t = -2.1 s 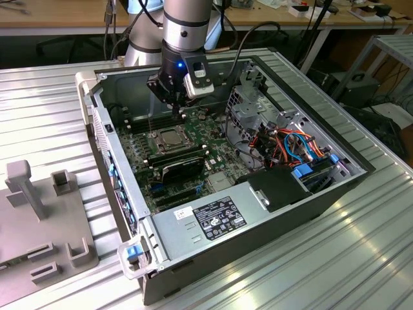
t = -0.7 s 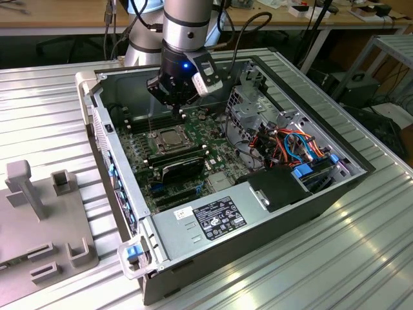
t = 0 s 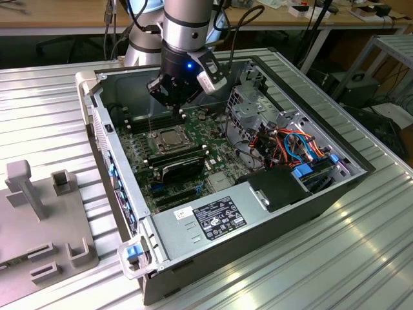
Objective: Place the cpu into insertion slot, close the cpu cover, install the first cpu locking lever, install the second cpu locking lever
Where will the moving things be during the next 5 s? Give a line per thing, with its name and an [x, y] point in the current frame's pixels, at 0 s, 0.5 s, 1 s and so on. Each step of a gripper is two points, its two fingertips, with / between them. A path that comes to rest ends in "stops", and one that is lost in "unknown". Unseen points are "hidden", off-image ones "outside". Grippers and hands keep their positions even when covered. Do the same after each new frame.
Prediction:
gripper: [175, 115]/[174, 115] [172, 115]/[172, 115] [169, 116]/[169, 116] [166, 116]/[166, 116] [165, 117]/[165, 117] [162, 118]/[162, 118] [158, 119]/[158, 120] [153, 121]/[153, 121] stops

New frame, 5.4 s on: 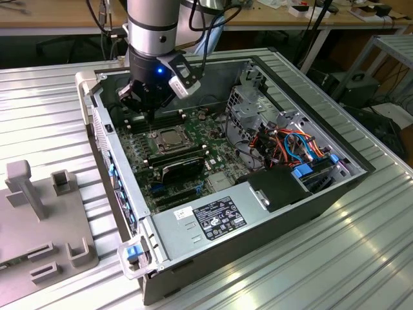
metal cpu locking lever: [150, 125] [157, 124] [161, 123] stops
gripper: [150, 121]/[150, 121] [150, 116]/[149, 116] [156, 115]/[156, 115] [156, 115]/[156, 115] [157, 115]/[157, 115] [159, 116]/[159, 116] stops

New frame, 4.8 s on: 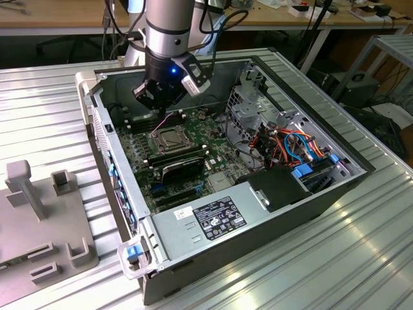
gripper: [161, 117]/[161, 117] [163, 117]/[163, 117] [165, 116]/[164, 116] [167, 117]/[167, 118] [170, 118]/[170, 118] [171, 120]/[171, 121] [171, 122]/[171, 122] stops

